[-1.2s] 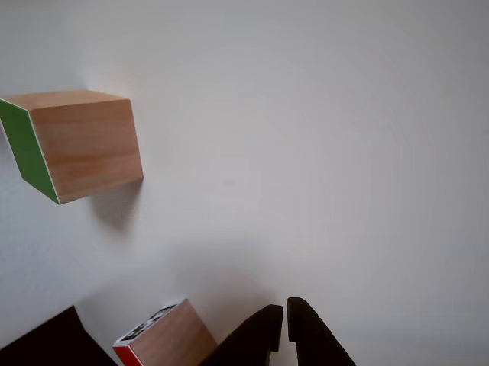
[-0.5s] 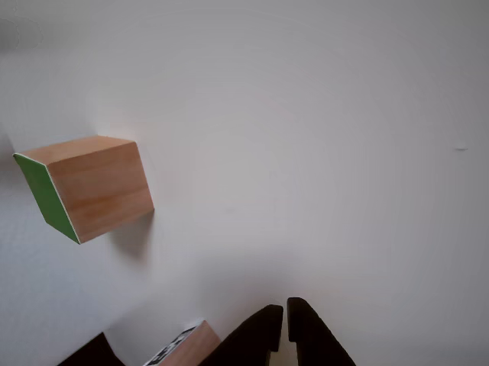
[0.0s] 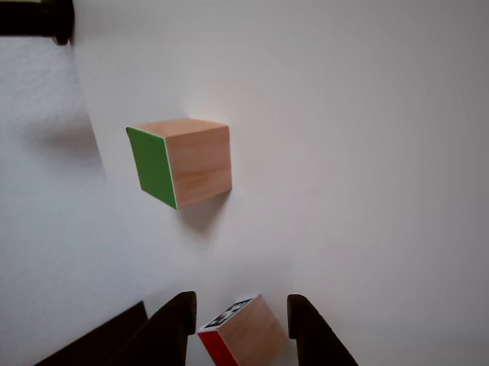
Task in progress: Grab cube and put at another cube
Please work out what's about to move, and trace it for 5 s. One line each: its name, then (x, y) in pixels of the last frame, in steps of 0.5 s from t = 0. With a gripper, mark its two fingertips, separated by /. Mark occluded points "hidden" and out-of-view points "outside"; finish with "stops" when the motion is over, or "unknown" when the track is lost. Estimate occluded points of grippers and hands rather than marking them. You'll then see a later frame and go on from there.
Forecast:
wooden cube with green face: (182, 161) (185, 164) (190, 181) (188, 215) (180, 258) (168, 304) (192, 322) (206, 312) stops
black robot gripper: (192, 293)/(292, 296) (132, 298)/(293, 296) (95, 302)/(293, 294) (83, 304)/(293, 294) (73, 307)/(293, 294) (84, 306)/(293, 294) (113, 300)/(293, 294) (136, 297)/(293, 294) stops

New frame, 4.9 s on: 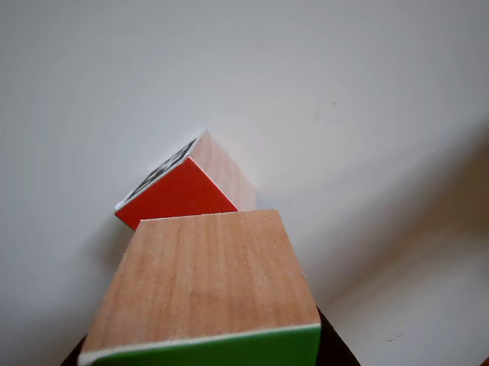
wooden cube with green face: (206, 312) (206, 312) (206, 312) (205, 312) (200, 316) (191, 326) (208, 304) (263, 234) (273, 274) (258, 364) hidden
black robot gripper: (136, 297)/(293, 294) (136, 297)/(293, 294) (136, 297)/(293, 294) (135, 297)/(293, 294) (126, 298)/(293, 294) (104, 301)/(293, 294) (94, 302)/(293, 294) (103, 300)/(293, 294) (169, 300)/(293, 296) (255, 302)/(292, 299) (272, 305)/(292, 299)

